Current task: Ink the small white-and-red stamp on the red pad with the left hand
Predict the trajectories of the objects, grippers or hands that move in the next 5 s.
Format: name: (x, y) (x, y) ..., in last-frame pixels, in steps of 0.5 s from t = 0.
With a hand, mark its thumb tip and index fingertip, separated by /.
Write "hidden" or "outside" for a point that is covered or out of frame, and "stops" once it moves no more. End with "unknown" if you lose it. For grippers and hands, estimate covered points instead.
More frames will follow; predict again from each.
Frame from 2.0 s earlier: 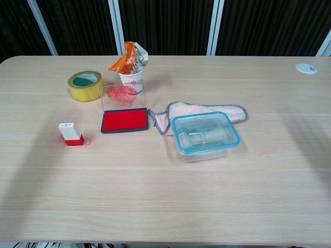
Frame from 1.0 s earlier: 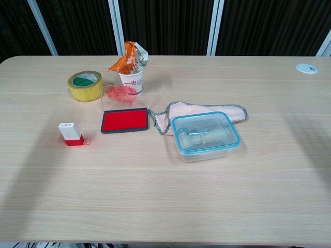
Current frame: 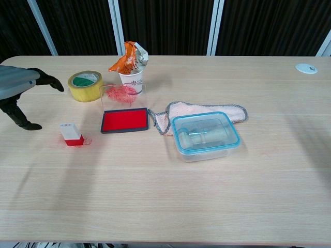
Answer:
small white-and-red stamp: (71, 134) (71, 134) (71, 134) (71, 134) (71, 134) (74, 133) (84, 123) (98, 110) (111, 108) (117, 111) (117, 113)
left robot hand: (41, 127)/(63, 91) (56, 132)/(72, 107) (66, 137)/(78, 120) (71, 139)/(79, 127) (71, 137)/(77, 128) (74, 133)/(79, 126) (84, 124)/(90, 118) (98, 111)/(103, 104) (112, 108)/(116, 103) (117, 112)/(121, 106) (119, 114)/(123, 108)

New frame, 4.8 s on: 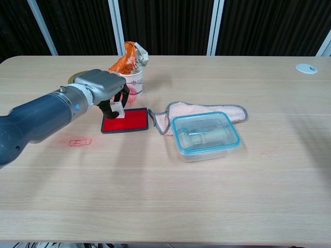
small white-and-red stamp: (117, 113) (117, 113) (117, 113) (117, 113) (116, 114) (116, 113) (110, 110) (88, 112) (75, 125) (73, 131) (73, 132)
left robot hand: (118, 114)/(123, 107) (119, 115)/(123, 109) (120, 114)/(123, 108) (120, 114)/(122, 108) (119, 116)/(122, 109) (119, 115)/(122, 109) (114, 112)/(117, 106) (92, 114)/(95, 107) (78, 126)/(82, 119) (77, 133)/(81, 126) (76, 134)/(80, 128)

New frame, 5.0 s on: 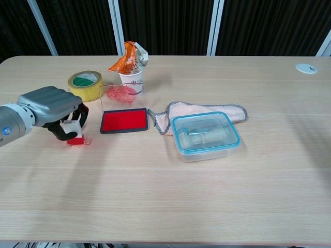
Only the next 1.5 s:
left robot hand: (76, 134)/(80, 128) (73, 134)/(78, 128) (70, 137)/(79, 124) (66, 144)/(91, 104)

